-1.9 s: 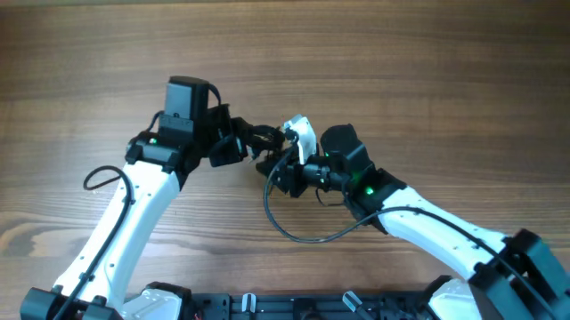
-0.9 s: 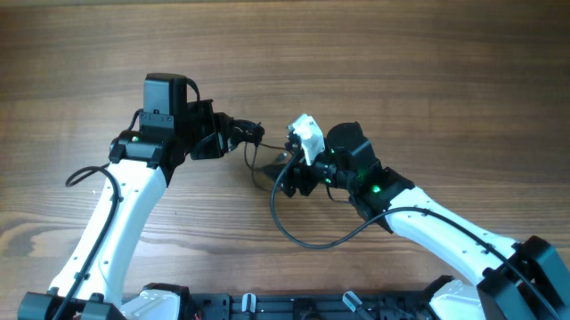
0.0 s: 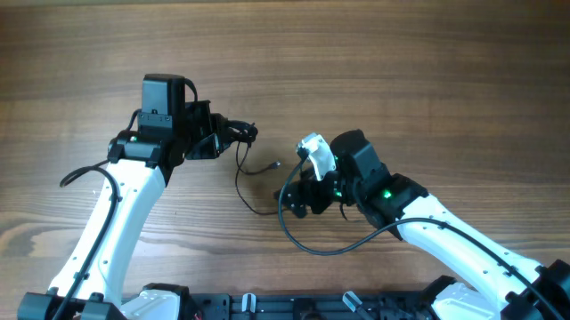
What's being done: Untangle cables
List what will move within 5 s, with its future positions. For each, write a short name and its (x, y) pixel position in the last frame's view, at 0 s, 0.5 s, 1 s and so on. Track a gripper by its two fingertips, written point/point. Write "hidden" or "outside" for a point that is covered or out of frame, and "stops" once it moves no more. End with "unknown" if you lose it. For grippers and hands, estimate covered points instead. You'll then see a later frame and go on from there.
tangled black cables: (248, 150) (250, 151) (283, 149) (303, 169) (311, 148) (280, 158) (277, 158) (281, 168) (290, 166) (297, 165) (297, 164)
robot's left gripper: (225, 123)/(225, 123) (235, 120)/(235, 119) (276, 136)/(277, 136) (300, 157)/(302, 163) (276, 144)/(301, 134) (263, 137)/(263, 137) (266, 140)/(266, 140) (272, 142)/(272, 143) (262, 149)/(284, 156) (260, 143)/(270, 141) (265, 133)/(278, 136)
robot's right gripper: (276, 195)/(301, 175) (274, 150)/(302, 136) (303, 156)/(314, 134) (305, 155)/(305, 155) (316, 134)/(317, 134) (290, 144)/(311, 143) (293, 153)/(302, 150) (289, 150)/(303, 141) (296, 148)/(297, 148) (306, 141)/(306, 140) (302, 146)/(303, 145)

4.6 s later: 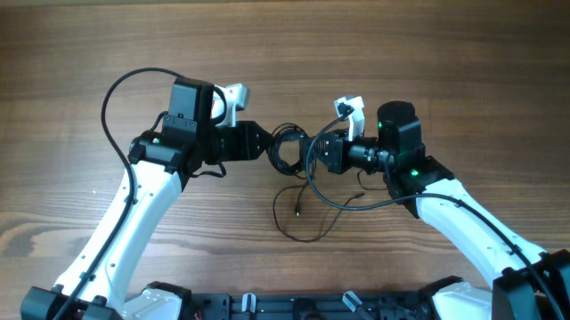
tangled black cables: (296, 167) (298, 164) (300, 160) (302, 156) (300, 158) (299, 160) (297, 164) (294, 167) (294, 167) (289, 191) (289, 195)
robot's left gripper: (261, 140)/(271, 140) (269, 127)/(280, 128) (305, 141)/(305, 141) (298, 134)/(305, 131) (286, 134)/(296, 128) (291, 145)/(297, 142) (243, 148)/(257, 145) (266, 171)/(277, 167) (242, 169)/(251, 166) (267, 154)/(283, 173) (285, 176)/(290, 187)
robot's right gripper: (305, 142)/(305, 142) (304, 142)/(305, 142) (311, 134)/(312, 134) (311, 134)/(311, 134) (309, 137)/(310, 137) (306, 135)/(307, 135) (304, 144)/(304, 143) (302, 145)/(302, 145) (301, 147)/(301, 147) (298, 175)/(298, 174) (298, 180)/(298, 179)

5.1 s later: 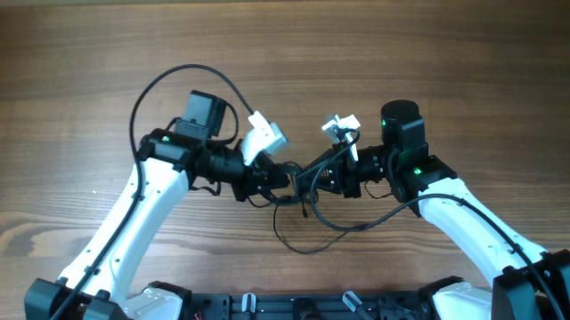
tangled black cables: (289, 195) (270, 159) (265, 141) (267, 146) (277, 150) (288, 153) (289, 155) (282, 151) (278, 155) (267, 155) (262, 153)
robot's left gripper: (286, 180)/(286, 181) (236, 124)/(237, 124) (260, 134)/(260, 133) (242, 130)/(242, 129) (257, 135)/(257, 134) (287, 145)/(287, 145) (284, 145)/(284, 145) (269, 146)/(269, 146) (275, 148)/(275, 148) (266, 142)/(266, 142) (252, 133)/(252, 132)
robot's right gripper: (298, 180)/(298, 178) (272, 182)/(287, 165) (261, 155)/(279, 157) (260, 154)/(277, 157) (267, 157)/(267, 157) (291, 129)/(292, 130) (298, 123)/(299, 123) (299, 111)/(299, 111) (288, 119)/(289, 119) (272, 149)/(273, 149) (260, 189)/(283, 181)

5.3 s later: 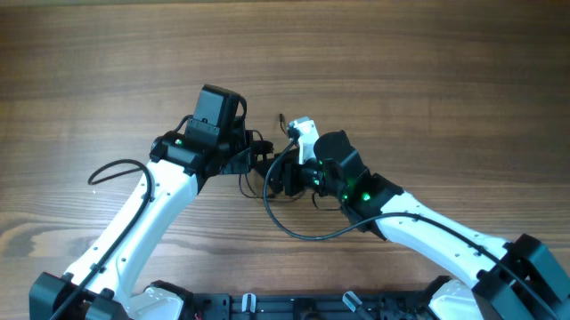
tangled black cables: (265, 157) (269, 158) (261, 127) (279, 133) (298, 142) (315, 150) (311, 146) (312, 144) (315, 144) (314, 144) (291, 142)
robot's left gripper: (251, 143)/(251, 142) (257, 144)/(257, 143) (243, 107)/(243, 107) (306, 144)/(306, 144) (309, 144)/(309, 144) (318, 154)/(318, 154) (309, 152)/(309, 152) (276, 134)/(296, 130) (277, 140)/(302, 134) (290, 145)/(328, 141) (242, 124)/(242, 124)
robot's right gripper: (256, 165)/(275, 157) (266, 158)/(267, 158) (280, 188)/(303, 186) (320, 134)/(329, 119) (336, 138)/(359, 143) (331, 123)/(337, 137) (326, 119)/(326, 119) (353, 158)/(353, 158) (370, 148)/(370, 148) (371, 150)/(371, 151) (416, 167)/(417, 167)

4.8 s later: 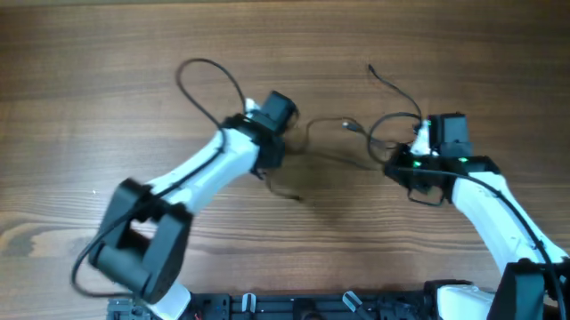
tangled black cables: (307, 147) (258, 133) (243, 133) stops
robot's left gripper: (258, 157)/(258, 157) (194, 113)/(198, 111) (277, 141)/(318, 146) (276, 141)/(318, 148) (276, 141)/(318, 148) (276, 141)/(318, 148) (276, 141)/(318, 148) (269, 132)/(313, 138) (178, 118)/(206, 105) (184, 124)/(204, 114) (187, 123)/(195, 119)
robot's right gripper: (386, 166)/(386, 167) (457, 153)/(469, 172) (448, 146)/(469, 179) (443, 150)/(468, 186) (441, 155)/(467, 190) (438, 162)/(465, 197) (437, 163)/(465, 198) (438, 160)/(466, 195) (440, 154)/(467, 189) stops

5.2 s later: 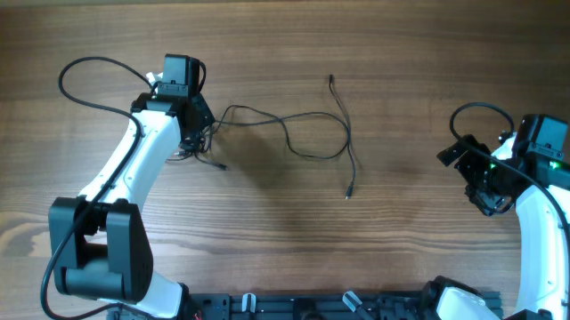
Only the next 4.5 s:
tangled black cables: (242, 133) (265, 135) (281, 140) (309, 135) (334, 134) (345, 140) (356, 147) (359, 150) (356, 151) (354, 153)
robot's left gripper: (190, 121)/(190, 121) (232, 89)/(232, 89) (256, 107)/(256, 107) (259, 117)/(259, 117) (203, 103)/(203, 103) (211, 108)/(219, 105) (248, 117)/(260, 112) (254, 118)/(275, 111) (307, 143)/(329, 140) (318, 164)/(332, 163)
robot's right gripper: (440, 155)/(467, 190) (407, 142)/(423, 158) (291, 142)/(308, 133) (289, 129)/(321, 141) (401, 110)/(439, 132) (393, 116)/(428, 136) (343, 160)/(354, 164) (307, 156)/(334, 163) (390, 107)/(437, 116) (380, 117)/(424, 127)

